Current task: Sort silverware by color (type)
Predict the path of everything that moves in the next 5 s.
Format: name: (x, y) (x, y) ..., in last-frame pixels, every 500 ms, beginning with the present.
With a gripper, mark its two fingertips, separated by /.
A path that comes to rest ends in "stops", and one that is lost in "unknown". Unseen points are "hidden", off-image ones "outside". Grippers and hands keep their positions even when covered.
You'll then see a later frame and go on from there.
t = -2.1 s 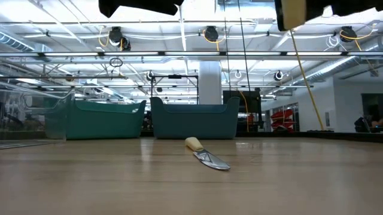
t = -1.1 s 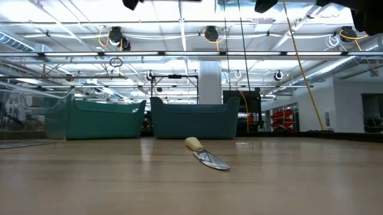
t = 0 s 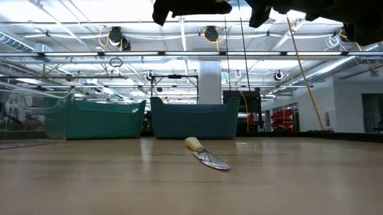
knife with cream handle: (220, 1) (221, 1) (205, 2) hidden hidden hidden (48, 25) (18, 95) hidden hidden hidden
robot's left gripper: (232, 9)/outside outside (232, 10)/(238, 2) outside (65, 20)/(66, 17) outside outside outside outside outside outside
robot's right gripper: outside outside outside/(215, 1) (234, 49)/(226, 60) (255, 57)/(240, 66) (256, 56)/(241, 66) (256, 50)/(240, 60) (256, 51)/(241, 60) (256, 51)/(241, 60) (256, 51)/(241, 61) (256, 56)/(241, 66)

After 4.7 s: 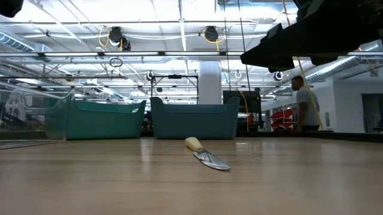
knife with cream handle: (206, 155) (206, 155) (206, 155) (206, 155) (206, 155) (206, 155) (208, 155) (218, 154) (221, 142) (199, 91) (177, 29)
robot's left gripper: outside (30, 46)/(32, 39) (131, 11)/(127, 5) (173, 47)/(166, 52) (205, 80)/(194, 85) (215, 115)/(203, 117) (205, 132)/(192, 134) (200, 151)/(188, 153) (199, 141)/(192, 142) (176, 103)/(171, 102) (176, 34)/(172, 30)
robot's right gripper: (255, 51)/(240, 61) (259, 61)/(244, 69) (293, 57)/(273, 66) (315, 80)/(290, 83) (317, 92)/(291, 89) (325, 106)/(299, 102) (338, 116)/(311, 112) (341, 119)/(312, 115) (341, 120)/(313, 116) (340, 121)/(313, 117) (323, 115)/(305, 112)

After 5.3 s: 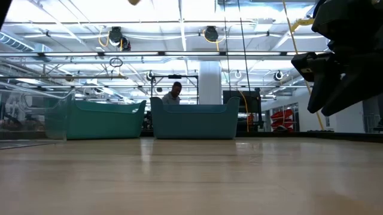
knife with cream handle: (135, 1) hidden (50, 11) hidden hidden (20, 75) hidden hidden hidden hidden hidden
robot's left gripper: outside outside (29, 11)/(29, 8) outside outside outside outside (16, 52)/(20, 46) (136, 25)/(134, 25) (172, 42)/(172, 43) (188, 43)/(188, 43)
robot's right gripper: (319, 114)/(308, 112) (317, 113)/(310, 112) (311, 106)/(304, 104) (312, 106)/(304, 105) (311, 106)/(304, 105) (311, 106)/(304, 105) (311, 106)/(304, 105) (306, 98)/(299, 97) (288, 25)/(288, 25) (296, 4)/(295, 4) (299, 44)/(298, 44)

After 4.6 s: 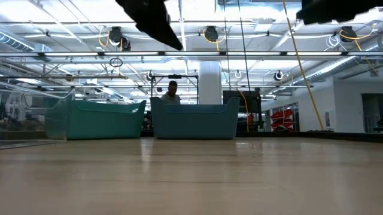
robot's left gripper: (183, 48)/(182, 48) (188, 41)/(188, 41) (171, 62)/(171, 61) (131, 40)/(130, 40) (109, 36)/(107, 35) (93, 34)/(92, 34) (86, 25)/(84, 24) (84, 30)/(82, 29) (88, 53)/(87, 52) (85, 42)/(84, 42) (85, 43)/(83, 42)
robot's right gripper: (298, 13)/(298, 13) (298, 48)/(298, 48) (304, 67)/(304, 67) (307, 64)/(306, 64) (309, 72)/(309, 72) (310, 75)/(309, 75) (310, 75)/(309, 75) (309, 74)/(309, 74) (305, 76)/(305, 76) (309, 64)/(308, 64) (300, 68)/(299, 68)

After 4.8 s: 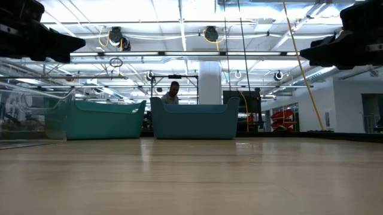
robot's left gripper: (85, 43)/(84, 42) (87, 44)/(86, 44) (89, 48)/(87, 48) (88, 48)/(86, 48) (88, 48)/(86, 48) (90, 50)/(89, 49) stops
robot's right gripper: (303, 64)/(303, 64) (299, 74)/(299, 74) (300, 75)/(300, 75) (300, 70)/(300, 70) (303, 61)/(303, 61) stops

